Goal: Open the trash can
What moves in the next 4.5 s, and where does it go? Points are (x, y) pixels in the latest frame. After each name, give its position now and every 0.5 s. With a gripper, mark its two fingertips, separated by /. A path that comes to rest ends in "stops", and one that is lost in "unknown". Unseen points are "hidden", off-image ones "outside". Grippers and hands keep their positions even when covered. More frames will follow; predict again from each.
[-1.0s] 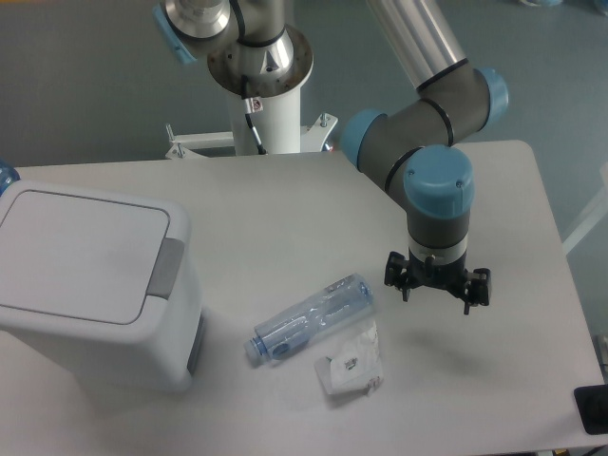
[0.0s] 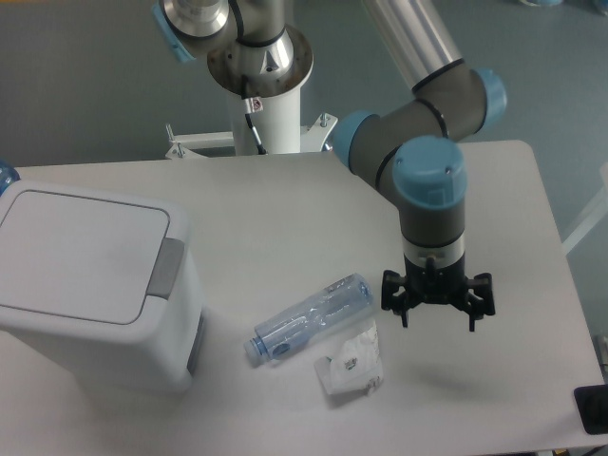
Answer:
gripper: (473, 322)/(413, 319) (449, 339)/(379, 341) (321, 315)/(245, 307) (277, 300)/(203, 291) (259, 288)/(186, 278) (258, 287)/(187, 278) (258, 287)/(186, 278) (250, 282)/(179, 273) stops

